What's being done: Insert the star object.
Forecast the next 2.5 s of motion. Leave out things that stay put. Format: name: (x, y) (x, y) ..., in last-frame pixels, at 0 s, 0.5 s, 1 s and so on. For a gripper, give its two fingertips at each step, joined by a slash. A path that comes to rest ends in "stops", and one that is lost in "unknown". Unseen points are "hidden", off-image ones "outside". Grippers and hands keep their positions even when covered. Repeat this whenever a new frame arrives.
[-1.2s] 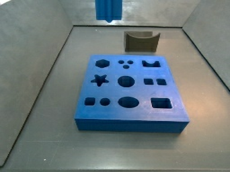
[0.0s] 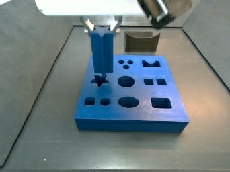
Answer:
blue star peg: (102, 51) (101, 59) (98, 66) (95, 71) (95, 75) (95, 79)
blue board with shaped holes: (130, 91) (130, 91) (128, 91) (126, 92) stops
robot gripper: (91, 34)/(114, 34) (90, 43)/(112, 43) (87, 50)/(108, 51) (85, 56)/(106, 57) (85, 61)/(105, 62) (86, 66)/(105, 67)

